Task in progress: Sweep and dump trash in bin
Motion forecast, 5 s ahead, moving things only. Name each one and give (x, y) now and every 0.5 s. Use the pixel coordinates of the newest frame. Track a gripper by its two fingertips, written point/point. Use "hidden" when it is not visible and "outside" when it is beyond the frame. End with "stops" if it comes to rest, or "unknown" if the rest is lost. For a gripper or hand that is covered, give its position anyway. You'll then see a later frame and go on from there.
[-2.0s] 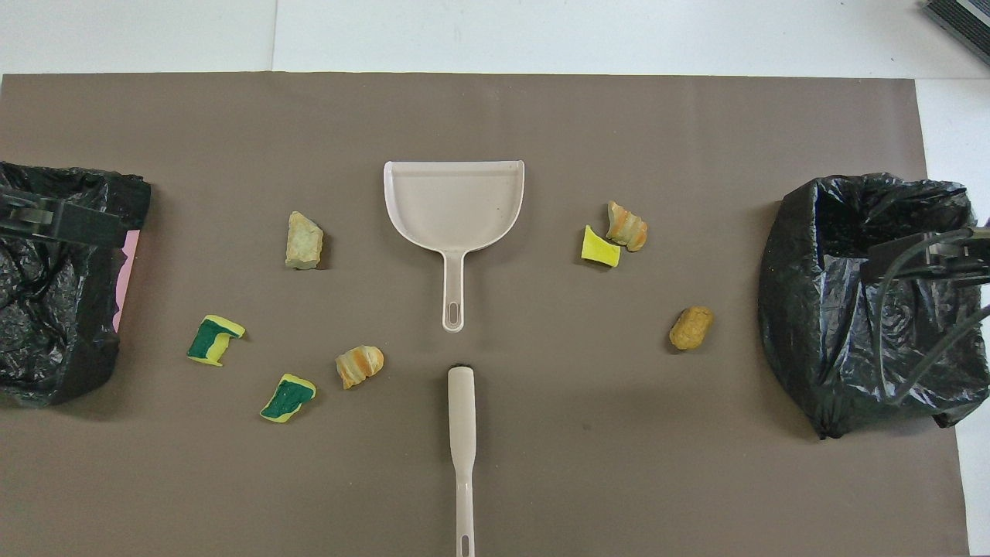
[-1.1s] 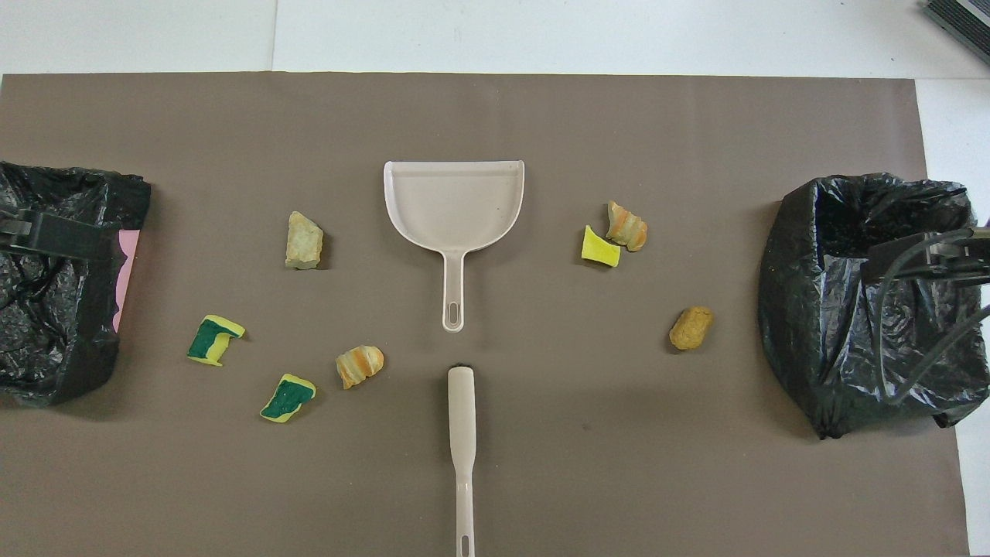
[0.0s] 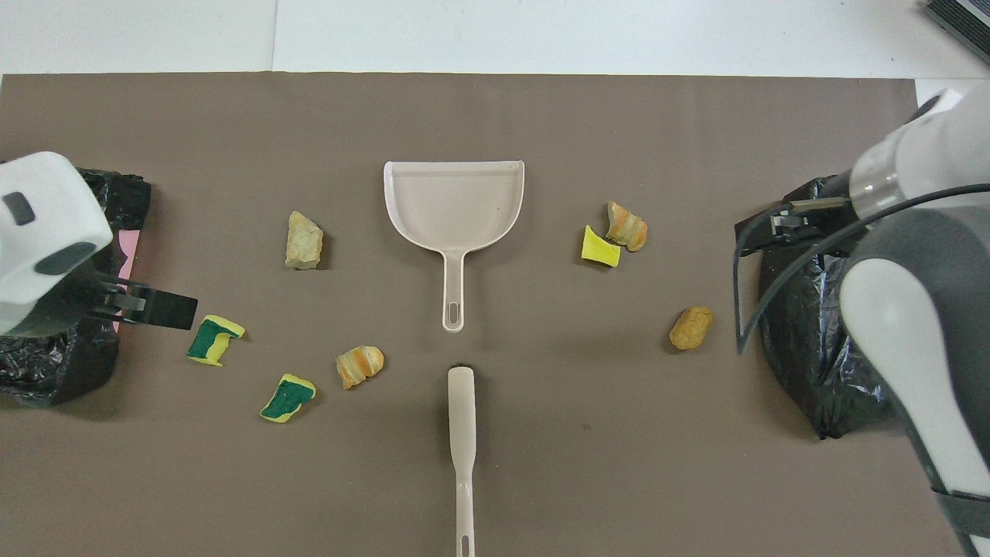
beige dustpan: (453, 226) (453, 226) (453, 226) (453, 226) (453, 226) (454, 226) (457, 226) (460, 227) (470, 230) (494, 235) (501, 262)
beige hand brush: (463, 461) (463, 461) (463, 461) (463, 461) (463, 461) (462, 461) (454, 460) (437, 456) (391, 435) (344, 397) (308, 332)
striped croissant piece: (359, 365) (359, 365) (359, 365) (359, 365) (359, 365) (359, 365) (359, 365) (359, 365) (359, 365) (356, 357) (331, 317)
robot's left gripper: (182, 309)/(92, 292) (310, 389)/(232, 374) (392, 455)/(321, 441) (459, 492)/(396, 485) (474, 511)/(419, 505) (473, 512)/(433, 509) (466, 513)/(443, 511) (453, 511)/(437, 509) (386, 479)/(370, 477) (343, 448)/(327, 444) (295, 385)/(279, 381)
robot's right gripper: (823, 242)/(748, 247) (669, 230)/(604, 228) (562, 248)/(500, 242) (509, 275)/(452, 266) (494, 277)/(440, 272) (489, 273)/(445, 269) (483, 272)/(455, 270) (492, 277)/(465, 277) (494, 286)/(474, 289) (526, 281)/(506, 287) (556, 288)/(539, 300)

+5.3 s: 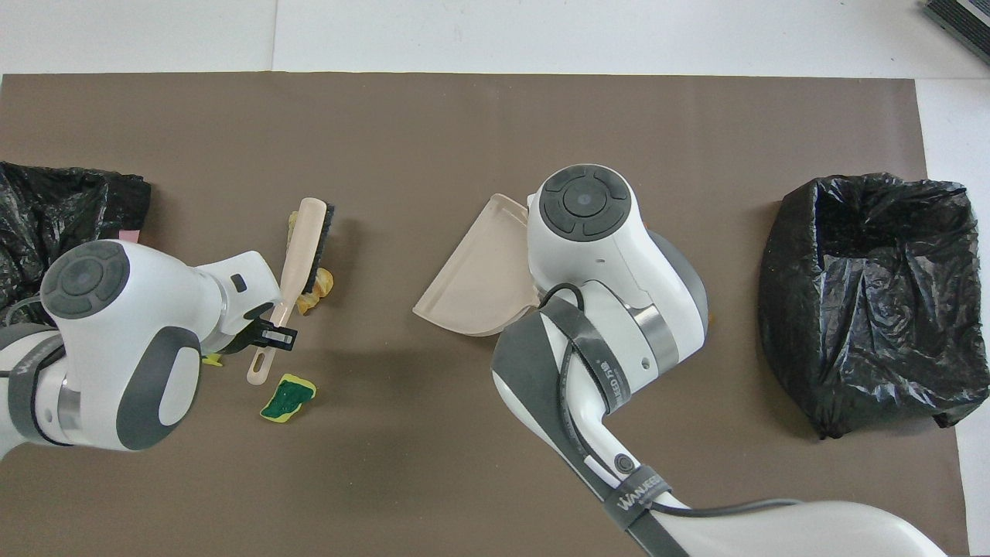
beige dustpan: (503, 282) (502, 317) (497, 328) (492, 331) stops
beige hand brush: (289, 289) (244, 257) (242, 275) (298, 308) (373, 343) (419, 365) (374, 354) (234, 343) (166, 368) (172, 399) (254, 407)
pale bread chunk: (305, 241) (305, 241) (305, 241) (350, 269) (412, 300) (471, 332) (487, 342) stops
striped croissant piece: (312, 289) (309, 289) (309, 289) (340, 315) (406, 355) (454, 376) (466, 381) stops
notched green and yellow sponge: (215, 339) (215, 339) (215, 339) hidden (215, 339) (215, 339) hidden (215, 339) (215, 339) (216, 339) (274, 334)
robot's left gripper: (282, 337)/(266, 334) (230, 305)/(213, 302) (224, 317)/(208, 314) (281, 350)/(266, 344) (359, 393)/(344, 387) (426, 427)/(410, 424) (399, 402)/(381, 403) (247, 388)/(228, 392) (174, 412)/(154, 417) (187, 442)/(168, 449) (268, 450)/(250, 455)
robot's right gripper: (568, 300)/(556, 317) (573, 315)/(571, 335) (569, 319)/(569, 339) (564, 320)/(564, 340) stops

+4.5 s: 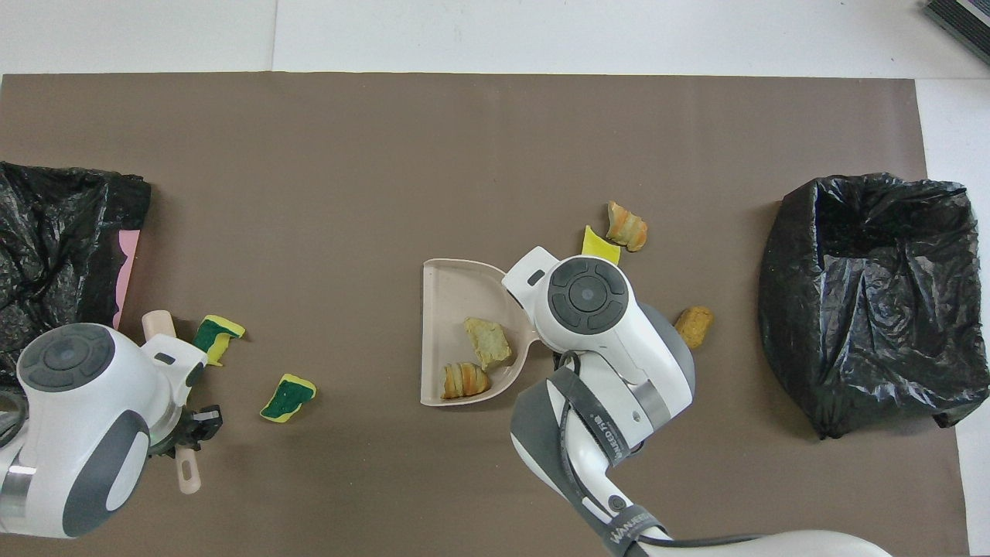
beige dustpan: (489, 331) (489, 331) (489, 331) (489, 331) (489, 331) (489, 331) (509, 311) (564, 288) (649, 278) (763, 284) (864, 292)
beige hand brush: (173, 401) (259, 406) (327, 393) (390, 389) (438, 368) (429, 321) (398, 328) (393, 378) (436, 444) (460, 481) (465, 487)
pale bread chunk: (487, 342) (487, 342) (487, 342) (488, 342) (497, 329) (498, 325) (521, 306) (576, 283) (660, 272) (773, 277) (874, 287)
striped croissant piece: (466, 381) (466, 381) (466, 381) (467, 381) (480, 376) (484, 373) (506, 355) (560, 335) (645, 327) (762, 335) (864, 343)
notched green and yellow sponge: (217, 339) (280, 333) (358, 324) (424, 330) (474, 313) (478, 305) (500, 285) (552, 261) (631, 250) (738, 255) (843, 263)
green and yellow sponge piece: (288, 398) (296, 397) (362, 388) (418, 385) hidden (438, 373) (454, 350) (506, 330) (594, 320) (714, 326) (816, 330)
robot's left gripper: (192, 443)/(173, 449) (274, 449)/(256, 454) (349, 435)/(333, 437) (399, 435)/(383, 435) (456, 415)/(439, 415) (442, 371)/(426, 372) (417, 379)/(400, 381) (398, 414)/(381, 417) (444, 494)/(427, 495) (474, 539)/(458, 540) (476, 542)/(458, 543)
robot's right gripper: (561, 319)/(561, 338) (561, 319)/(561, 338) (561, 319)/(561, 338) (561, 319)/(561, 338) (561, 319)/(561, 338) (561, 319)/(562, 338) (576, 308)/(576, 328) (640, 277)/(640, 297) (730, 260)/(733, 281) (844, 261)/(850, 282) (984, 281)/outside

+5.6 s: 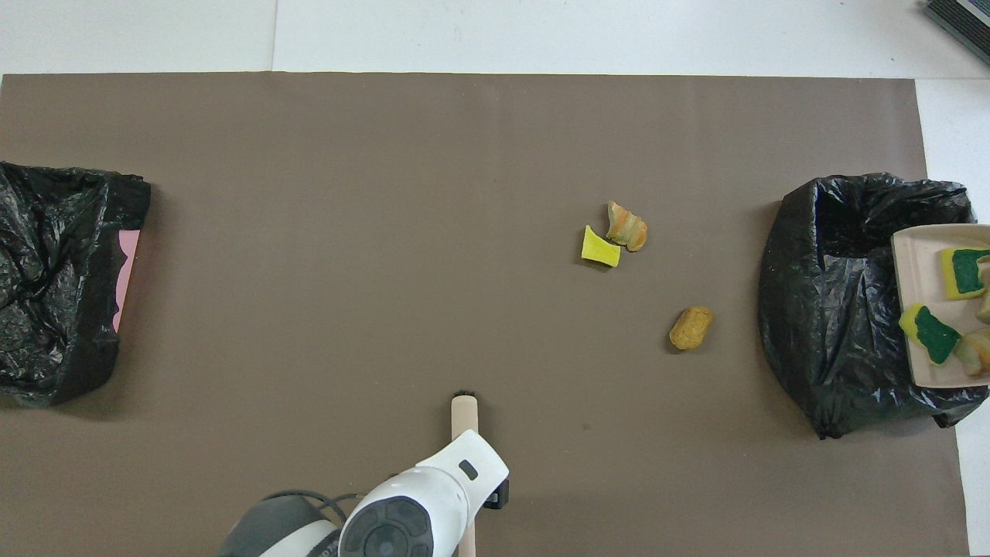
beige dustpan: (979, 302) (975, 293) (983, 307) (985, 306) (919, 287) (792, 263) (668, 244) (591, 237) (521, 231) (499, 234) (490, 235)
pale bread chunk: (988, 300) (953, 280) (897, 286) (899, 299) hidden hidden hidden hidden (900, 302) stops
striped croissant piece: (978, 353) (965, 336) (915, 350) (894, 353) (891, 353) hidden hidden hidden (891, 353) stops
notched green and yellow sponge: (965, 272) (927, 257) (878, 263) (876, 261) hidden hidden hidden hidden (877, 260) stops
green and yellow sponge piece: (930, 333) (908, 319) (878, 328) (869, 327) hidden hidden hidden hidden (868, 326) stops
robot's left gripper: (485, 479)/(423, 476) (403, 335)/(336, 328) (253, 263)/(177, 253) (135, 251)/(43, 233) (110, 255)/(15, 236) (117, 264)/(23, 245) (110, 255)/(16, 238) (105, 256)/(11, 239) (93, 257)/outside (91, 261)/outside (92, 253)/outside
robot's right gripper: outside outside outside outside outside (901, 248)/(901, 272) (740, 272)/(729, 291) (633, 293)/(614, 303) (539, 297)/(519, 299) (503, 288)/(478, 287) (512, 310)/(453, 310)

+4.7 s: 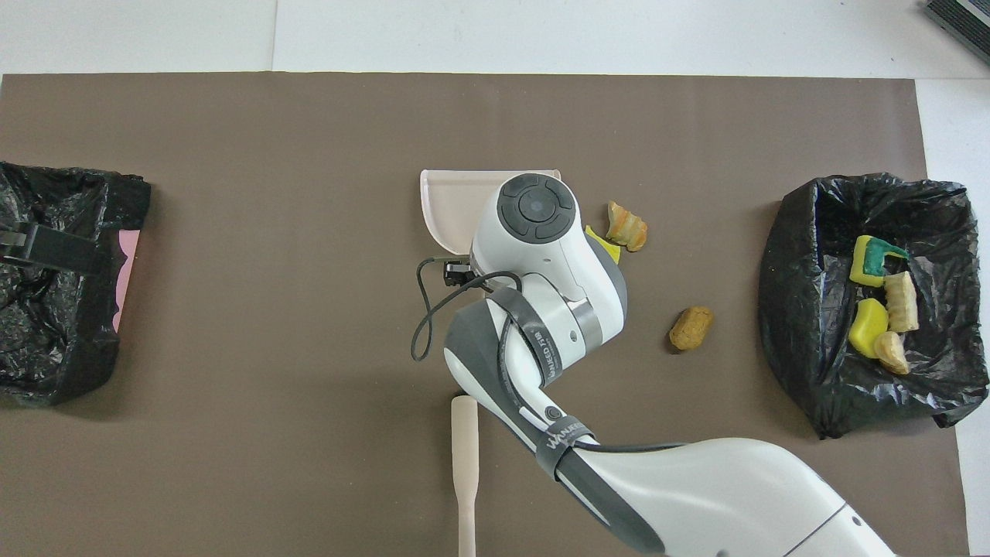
beige dustpan: (490, 235) (490, 235) (490, 235) (490, 235) (490, 235) (490, 235) (487, 230) (483, 222) (473, 209) (473, 228) (478, 248)
beige hand brush: (466, 486) (466, 486) hidden (466, 486) (466, 486) (466, 486) (466, 483) (466, 480) (488, 449) (584, 396) (657, 386)
robot's left gripper: (91, 262)/outside (107, 249)/(14, 233) (265, 243)/(185, 230) (404, 268)/(333, 259) (490, 290)/(428, 287) (518, 308)/(461, 308) (501, 311)/(479, 311) (491, 304)/(471, 304) (441, 293)/(423, 285) (405, 293)/(392, 278) (388, 289)/(383, 270)
robot's right gripper: (510, 285)/(469, 284) (498, 347)/(437, 347) (497, 443)/(436, 445) (508, 516)/(455, 515) (501, 526)/(457, 525) (496, 534)/(456, 533) (490, 534)/(460, 533) (478, 527)/(462, 527) (503, 483)/(486, 480) (602, 439)/(584, 435) (695, 427)/(676, 421)

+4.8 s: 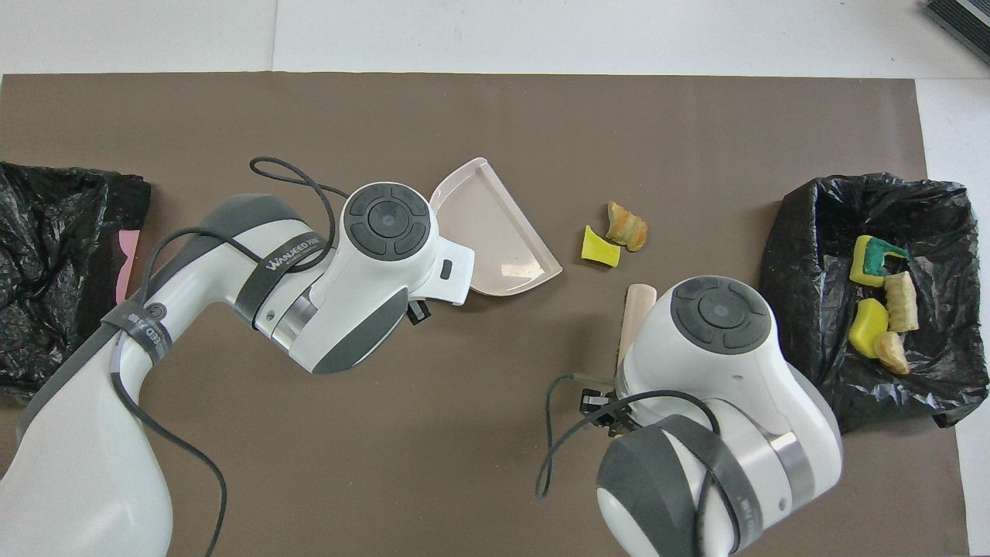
beige dustpan: (478, 240) (478, 266) (480, 271) stops
beige hand brush: (626, 385) (722, 387) (721, 385) (669, 346) (620, 318) (593, 312) (558, 307) (681, 250) (658, 226) (571, 260) (531, 280)
yellow sponge wedge: (599, 248) (599, 248) (599, 248) (599, 248) (586, 235) (560, 229) (514, 226) (516, 224) (503, 221) (484, 230) (469, 248)
striped croissant piece: (626, 226) (626, 226) (626, 226) (626, 226) (612, 214) (602, 205) (599, 203) (599, 203) (599, 203) (537, 252) (500, 289)
golden brown nugget: hidden (690, 328) (688, 327) (647, 304) (597, 281) (546, 282) (463, 288) stops
robot's left gripper: (393, 292)/(386, 273) (385, 286)/(382, 266) (386, 292)/(384, 273) (387, 300)/(385, 281) (389, 309)/(385, 291) (388, 317)/(383, 298) (393, 321)/(387, 301) (401, 322)/(391, 296) stops
robot's right gripper: (670, 428)/(651, 423) (734, 428)/(716, 422) (717, 420)/(700, 414) (672, 385)/(656, 380) (601, 351)/(585, 350) (554, 361)/(539, 364) (647, 308)/(631, 311) (704, 271)/(689, 276) (677, 251)/(663, 258) (602, 278)/(589, 287) (565, 310)/(552, 318)

